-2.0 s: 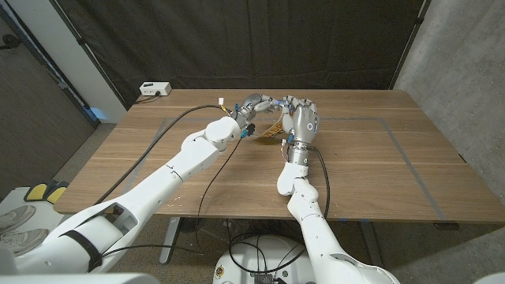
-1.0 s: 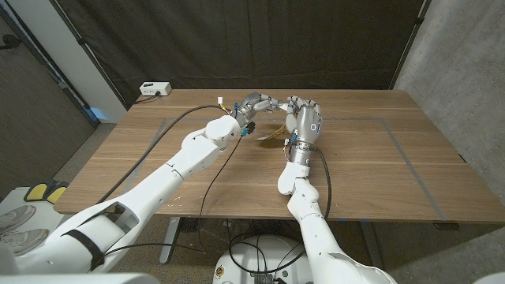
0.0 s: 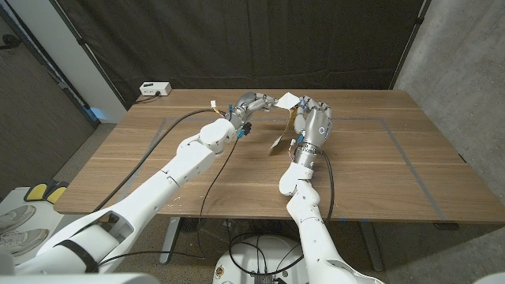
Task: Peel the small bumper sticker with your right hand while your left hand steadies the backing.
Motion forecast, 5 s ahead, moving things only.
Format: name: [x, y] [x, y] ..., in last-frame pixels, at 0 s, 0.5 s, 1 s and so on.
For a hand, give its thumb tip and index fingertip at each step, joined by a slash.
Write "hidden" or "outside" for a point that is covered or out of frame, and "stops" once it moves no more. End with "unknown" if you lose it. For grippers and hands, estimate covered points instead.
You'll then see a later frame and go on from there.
right robot hand: [300, 106]/[300, 99] [305, 107]/[306, 99] [304, 108]/[309, 96] [297, 108]/[304, 92] [291, 107]/[292, 95] [289, 106]/[288, 99] [291, 106]/[290, 99] [292, 104]/[294, 95] [296, 101]/[296, 95] [302, 100]/[302, 93] [302, 91]/[307, 87]

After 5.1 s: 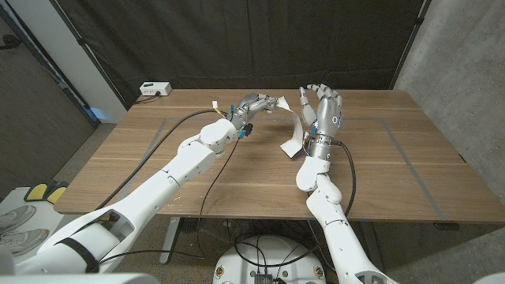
orange bumper sticker with white tab: [294, 128] [296, 128] [297, 129] [297, 129] [297, 129] [297, 128] [297, 126] [300, 116] [305, 110] stops
white sticker backing: [294, 128] [295, 128] [296, 129] [296, 129] [296, 129] [296, 128] [296, 126] [299, 116] [303, 110] stops
left robot hand: [279, 102]/[279, 99] [281, 102]/[281, 99] [281, 102]/[281, 99] [281, 102]/[281, 99] [281, 102]/[281, 99] [281, 101]/[281, 99] [281, 101]/[281, 99] [280, 101]/[279, 100] [278, 101]/[278, 100] [279, 100]/[281, 96] [282, 99]/[287, 91]
right robot hand: [301, 88]/[308, 86] [295, 92]/[303, 89] [288, 98]/[298, 94] [283, 100]/[294, 96] [283, 101]/[293, 97] [286, 101]/[294, 98] [291, 99]/[295, 96] [297, 93]/[301, 93] [301, 89]/[305, 91] stops

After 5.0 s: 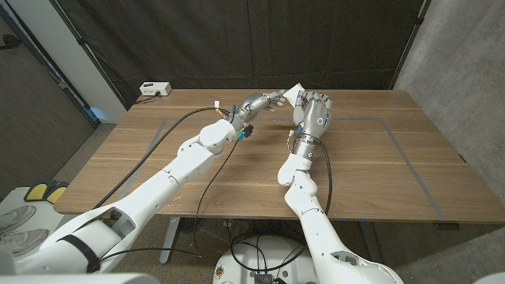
white sticker backing: [302, 111] [298, 111] [297, 111] [296, 112] [294, 112] [294, 111] [293, 111] [293, 109] stops
left robot hand: [282, 99]/[287, 91] [286, 96]/[284, 97] [281, 99]/[279, 99] [278, 102]/[275, 99] [274, 102]/[271, 99] [272, 102]/[269, 99] [271, 102]/[267, 99] [269, 102]/[265, 99] stops
right robot hand: [301, 92]/[305, 95] [294, 93]/[298, 95] [293, 94]/[297, 95] [294, 94]/[299, 95] [298, 95]/[303, 95] [302, 94]/[307, 95] [306, 94]/[311, 95] [311, 94]/[316, 95] [316, 93]/[321, 95] [322, 92]/[326, 94] [322, 92]/[327, 92]

